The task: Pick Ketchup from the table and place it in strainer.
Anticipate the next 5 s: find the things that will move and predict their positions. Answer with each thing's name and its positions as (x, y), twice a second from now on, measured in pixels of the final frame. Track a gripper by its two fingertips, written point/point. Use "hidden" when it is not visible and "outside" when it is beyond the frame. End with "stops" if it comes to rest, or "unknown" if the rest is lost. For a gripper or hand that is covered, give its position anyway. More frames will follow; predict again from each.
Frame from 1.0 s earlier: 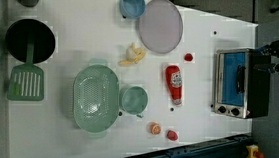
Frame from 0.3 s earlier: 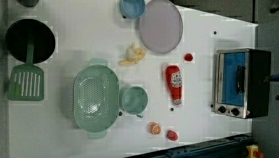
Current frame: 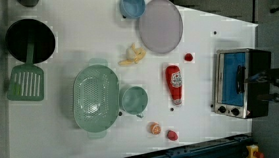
red ketchup bottle: (174, 84) (174, 84) (174, 84) (174, 84) (174, 84) (176, 82) (198, 82) (210, 70) (150, 89) (106, 99) (94, 97)
robot gripper: (245, 80)/(257, 97) (210, 83)/(225, 89) (191, 82)/(206, 84) (176, 84)/(191, 85) (168, 88)/(182, 87) (170, 86)/(181, 86) (191, 86)/(203, 86) (198, 76)/(214, 78) (140, 96)/(156, 96) (95, 105)/(111, 104) (91, 98)/(109, 98)

